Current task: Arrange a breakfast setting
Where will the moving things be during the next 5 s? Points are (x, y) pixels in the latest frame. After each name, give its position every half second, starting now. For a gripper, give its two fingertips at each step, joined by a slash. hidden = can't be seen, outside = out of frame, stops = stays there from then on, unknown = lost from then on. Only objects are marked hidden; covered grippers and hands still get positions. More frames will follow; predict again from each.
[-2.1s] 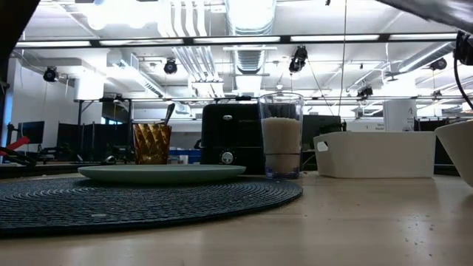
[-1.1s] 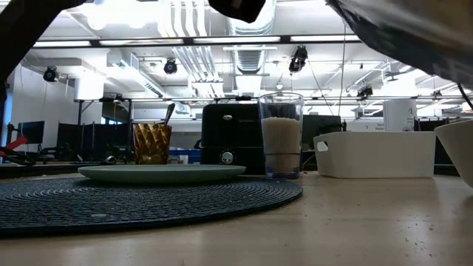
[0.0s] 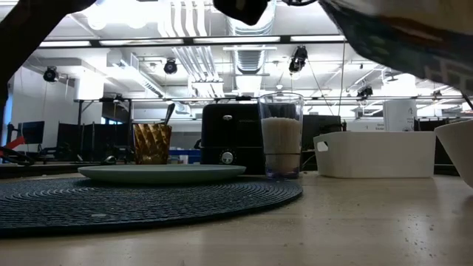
blue cereal box: (414, 16) (414, 20) (417, 18) (419, 19) (421, 16) (425, 12) (422, 17) (424, 14) (427, 12) (425, 14) (423, 16)

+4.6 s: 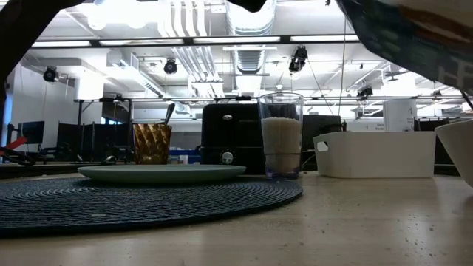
blue cereal box: (424, 15) (423, 17) (423, 18) (423, 17) (427, 10) (438, 5) (432, 4) (421, 4) (409, 8) (401, 10) (367, 8)

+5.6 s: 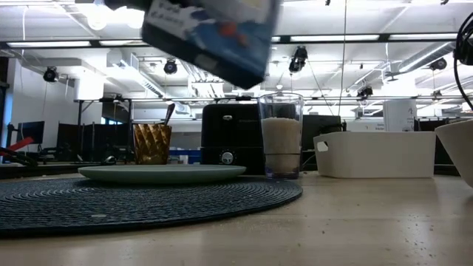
blue cereal box: (216, 18) (145, 12) (112, 41) (102, 67) (101, 100) (101, 114) (107, 114) stops
robot's left gripper: (176, 13)/outside (114, 18)/(127, 18) (89, 61)/(104, 59) (83, 91)/(101, 89) (84, 126)/(102, 125) (83, 139)/(102, 138) (85, 146)/(112, 143) (83, 137)/(111, 137) (78, 113)/(106, 110) (114, 14)/outside outside
robot's right gripper: outside outside outside outside outside outside outside outside outside outside (239, 32)/(239, 32)

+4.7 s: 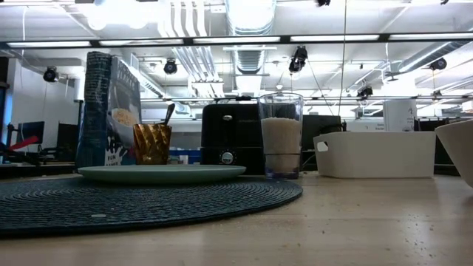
slice of toast: hidden hidden hidden hidden hidden hidden hidden hidden (206, 60) (189, 117) (188, 153)
robot's left gripper: outside outside (130, 15)/(131, 14) (120, 21)/(121, 20) (117, 29)/(118, 28) (115, 36)/(116, 35) stops
robot's right gripper: (270, 7)/(270, 7) (229, 48)/(229, 48) (249, 87)/(250, 87) (263, 101)/(271, 99) (258, 110)/(266, 109) (255, 116)/(262, 115) (259, 110)/(259, 110) (262, 77)/(262, 77) (201, 49)/(201, 49) (181, 121)/(181, 122) (186, 122)/(193, 124)

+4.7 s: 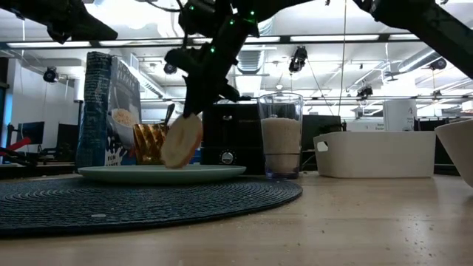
slice of toast: (182, 140) (192, 161) (194, 166) stops
white plastic basket: (375, 154) (375, 154) (375, 154) (375, 154) (375, 154) (375, 154) (375, 154) (371, 154) (366, 154) (359, 154) (358, 154)
robot's right gripper: (185, 122)/(187, 123) (191, 116)/(200, 119) (257, 82)/(264, 82) (308, 73)/(324, 71) (336, 104)/(358, 99) (361, 140)/(385, 133) (373, 164)/(398, 157) (353, 157)/(376, 153) (362, 173)/(385, 168) (340, 156)/(356, 154) (330, 127)/(343, 126)

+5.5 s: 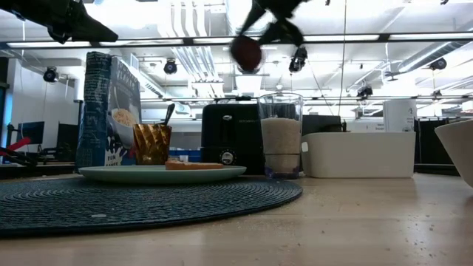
red apple: (246, 53) (212, 85) (205, 119) (190, 147) (181, 156) stops
robot's left gripper: (116, 39)/(117, 38) (116, 39)/(117, 38) (116, 39)/(117, 38) (116, 39)/(117, 38) (116, 39)/(117, 38) (117, 39)/(117, 38) (119, 43)/(121, 41) (128, 37)/(129, 34) (129, 36)/(131, 34) (133, 39)/(134, 37) (132, 38)/(134, 36)
robot's right gripper: (239, 49)/(249, 58) (202, 87)/(211, 96) (197, 120)/(205, 127) (187, 137)/(197, 144) (181, 116)/(189, 125) (182, 79)/(180, 91) (214, 57)/(208, 67) (245, 38)/(243, 45) (272, 43)/(270, 52) (282, 42)/(279, 51) (287, 38)/(285, 47)

